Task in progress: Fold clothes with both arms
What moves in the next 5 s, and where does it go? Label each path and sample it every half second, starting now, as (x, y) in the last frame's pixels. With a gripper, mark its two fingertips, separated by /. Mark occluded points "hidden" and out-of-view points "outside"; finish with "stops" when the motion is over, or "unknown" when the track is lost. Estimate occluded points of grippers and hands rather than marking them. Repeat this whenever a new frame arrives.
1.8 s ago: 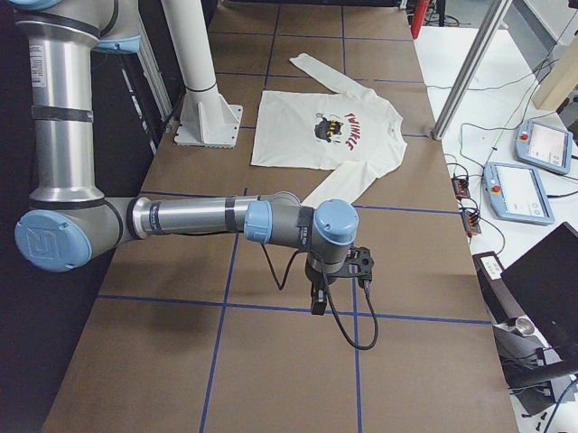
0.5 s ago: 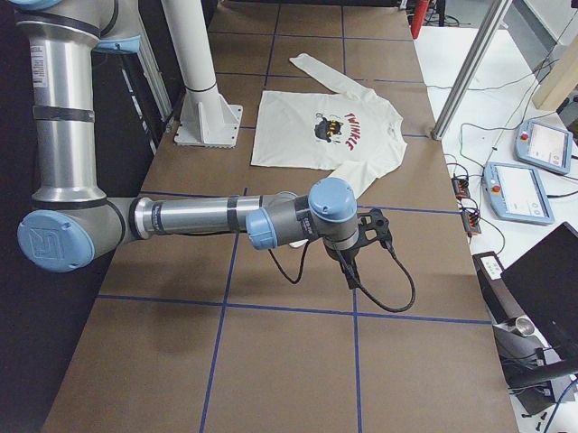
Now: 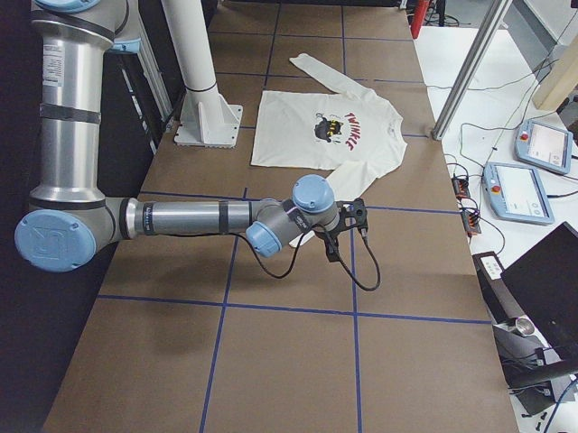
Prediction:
robot's right gripper: (333, 227)/(337, 255) (312, 233)/(311, 252) (299, 235)/(298, 250) (296, 236)/(295, 249) (298, 242)/(298, 244) (306, 223)/(306, 223) (340, 166)/(340, 166) (373, 105)/(373, 105) (372, 76)/(372, 76) (358, 71)/(359, 71) (362, 63)/(362, 71)

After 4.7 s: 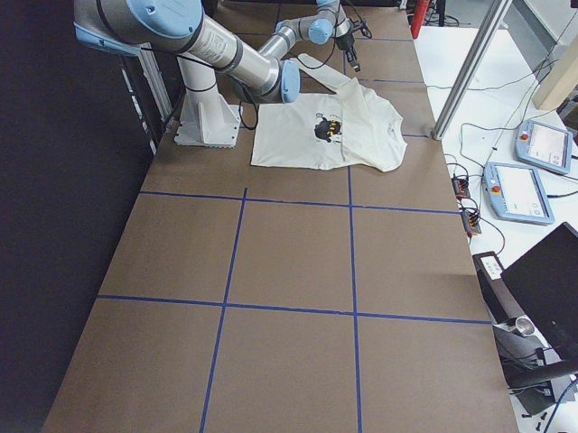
robot's left gripper: outside outside outside/(347, 2) (335, 19)/(328, 25) (319, 35)/(311, 42) (306, 48)/(297, 55) (300, 55)/(292, 62) (297, 58)/(290, 64) (296, 60)/(291, 64) (299, 61)/(299, 61) (322, 57)/(322, 57)
robot's right gripper: (358, 69)/(358, 71) (367, 60)/(368, 72) (383, 78)/(387, 91) (387, 124)/(396, 140) (367, 165)/(380, 184) (358, 171)/(370, 191) (358, 172)/(370, 192) (358, 173)/(370, 194) stops

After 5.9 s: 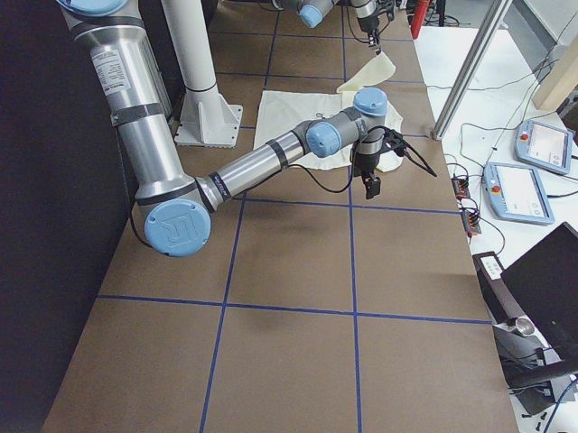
robot's left gripper: (380, 56)/(380, 56) (367, 94)/(367, 95) (354, 124)/(354, 125) (354, 130)/(354, 134) (356, 118)/(352, 130) (349, 96)/(344, 106) (326, 70)/(319, 79) (295, 80)/(293, 88) (273, 90)/(272, 95) (269, 90)/(268, 96) (268, 91)/(268, 95)
robot's right gripper: (357, 177)/(369, 198) (358, 180)/(369, 201) (359, 182)/(370, 203) (360, 182)/(370, 203) (361, 172)/(372, 193) (346, 141)/(350, 161) (297, 131)/(295, 151) (264, 140)/(259, 156) stops

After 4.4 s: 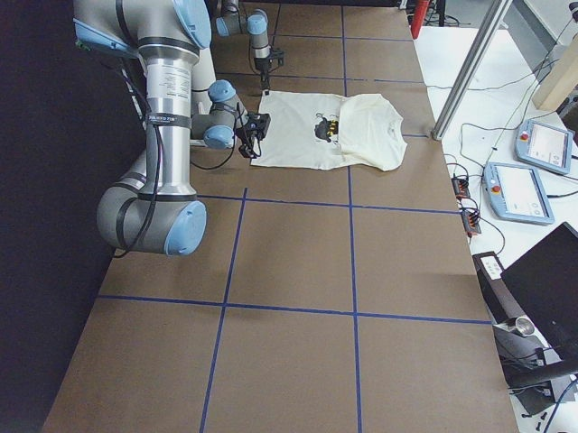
white long-sleeve printed shirt: (328, 130) (328, 130) (328, 130) (328, 130) (328, 130) (328, 130) (328, 130) (328, 130) (329, 129) (321, 125) (311, 120)
robot's left gripper: (269, 91)/(268, 96) (268, 91)/(268, 95) (268, 92)/(267, 95) (267, 93)/(267, 95) (267, 93)/(267, 93) (266, 91)/(266, 91) (266, 90)/(266, 91) (266, 90)/(266, 90) (266, 90)/(266, 90) (257, 71)/(257, 71) (253, 43)/(253, 43)
robot's right gripper: (261, 141)/(256, 157) (261, 141)/(256, 158) (261, 141)/(256, 158) (262, 141)/(256, 158) (261, 142)/(256, 158) (257, 146)/(253, 154) (256, 157)/(251, 165) (256, 160)/(252, 167) (257, 163)/(257, 163) (254, 142)/(254, 142) (241, 119)/(241, 119)

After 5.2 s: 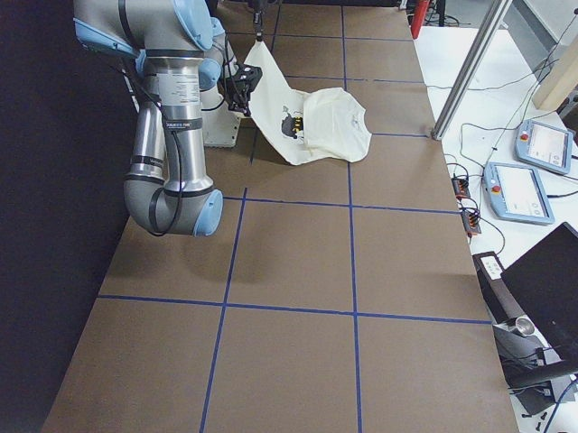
white long-sleeve printed shirt: (307, 117) (323, 122) (326, 123) stops
robot's left gripper: (261, 42)/(261, 42) (299, 42)/(299, 42) (328, 51)/(328, 51) (343, 69)/(343, 69) (349, 81)/(349, 81) (347, 81)/(347, 81) (331, 68)/(329, 76) (306, 79)/(305, 87) (298, 85)/(296, 93) (294, 89)/(292, 96) (290, 91)/(288, 98)
robot's right gripper: (249, 116)/(249, 116) (294, 113)/(294, 113) (330, 120)/(329, 120) (351, 138)/(351, 139) (356, 155)/(356, 155) (356, 155)/(355, 156) (361, 143)/(359, 155) stops

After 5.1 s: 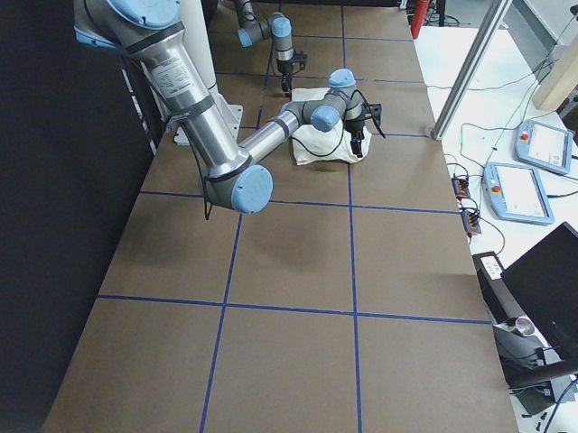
white long-sleeve printed shirt: (330, 125) (330, 125) (330, 125) (330, 125) (330, 125) (330, 125) (332, 123) (336, 118) (340, 113) (348, 111) (356, 109)
robot's left gripper: (290, 92)/(288, 98) (290, 92)/(288, 98) (290, 91)/(289, 97) (291, 92)/(290, 97) (292, 91)/(292, 97) (292, 92)/(291, 97) (292, 95)/(292, 95) (302, 89)/(302, 89) (338, 78)/(338, 78) (385, 77)/(385, 77) (395, 70)/(394, 73)

